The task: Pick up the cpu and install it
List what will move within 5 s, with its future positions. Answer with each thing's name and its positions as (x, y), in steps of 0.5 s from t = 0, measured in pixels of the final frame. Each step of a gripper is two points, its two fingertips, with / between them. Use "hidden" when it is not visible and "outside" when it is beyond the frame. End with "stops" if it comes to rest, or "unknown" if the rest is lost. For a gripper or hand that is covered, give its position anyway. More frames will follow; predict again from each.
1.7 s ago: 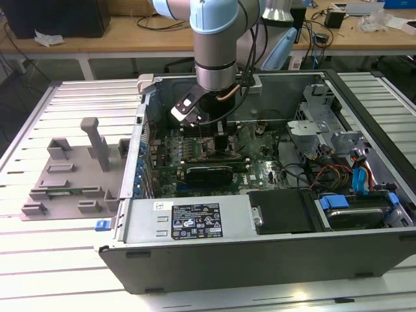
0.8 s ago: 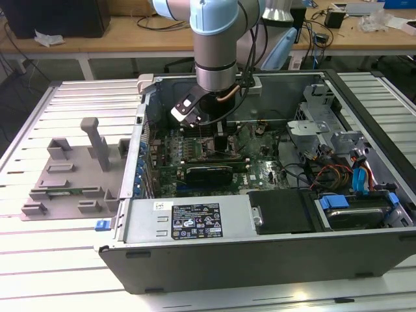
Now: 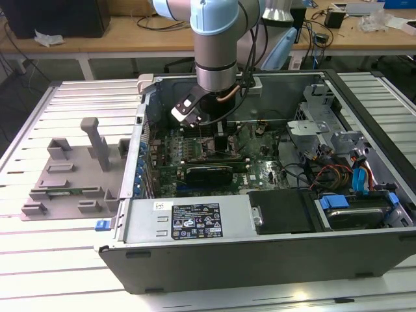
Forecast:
gripper: (220, 155)/(218, 142) (220, 155)/(218, 142) (220, 156)/(218, 141) (220, 155)/(218, 140) (220, 151)/(218, 136) (220, 151)/(219, 136) (220, 149)/(219, 139) stops

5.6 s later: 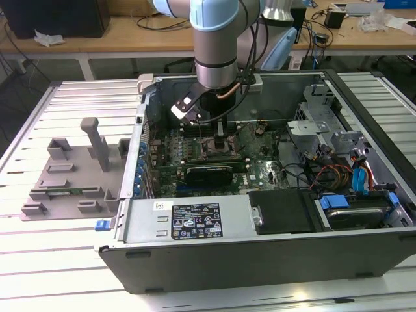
gripper: (219, 147)/(219, 147) (219, 148)/(219, 147) (219, 147)/(219, 147) (220, 143)/(220, 143) (220, 137)/(220, 137) (221, 131)/(221, 131) stops

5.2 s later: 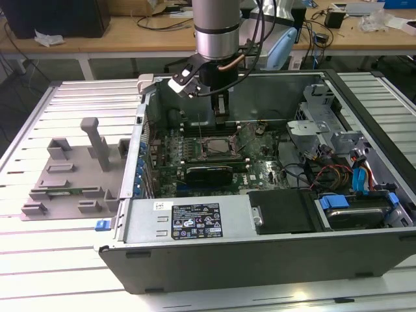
gripper: (221, 129)/(221, 129) (221, 125)/(221, 125) (221, 123)/(221, 123) (221, 123)/(221, 123) (222, 123)/(222, 123) (224, 123)/(224, 123) (227, 123)/(227, 123) (229, 123)/(229, 122) (234, 122)/(234, 122) (235, 122)/(235, 122) (238, 123)/(238, 122)

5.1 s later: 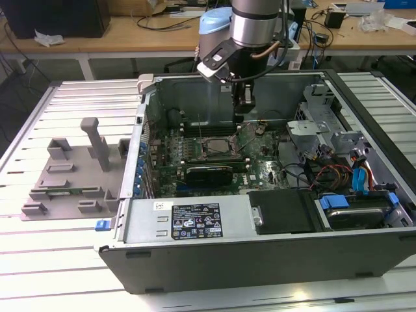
gripper: (238, 123)/(238, 122) (243, 123)/(243, 122) (248, 122)/(248, 122) (253, 122)/(253, 122) (261, 123)/(260, 122) (262, 126)/(262, 126) (261, 130)/(261, 130) (262, 133)/(262, 132) (262, 133)/(262, 133) (259, 132)/(259, 132) (254, 132)/(254, 132)

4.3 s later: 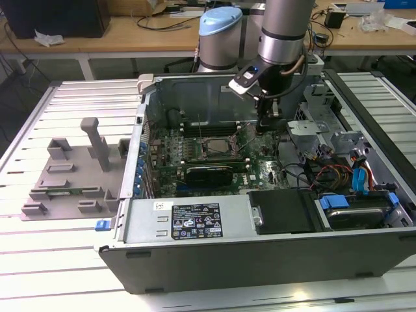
metal CPU socket retention frame: (246, 136) (242, 135) (237, 136) (229, 140) (222, 144) (218, 146) stops
gripper: (260, 133)/(260, 132) (256, 132)/(256, 132) (251, 132)/(251, 132) (244, 132)/(244, 132) (240, 132)/(240, 132) (238, 132)/(238, 132) (237, 132)/(237, 132) (228, 136)/(228, 136) (225, 137)/(225, 137) stops

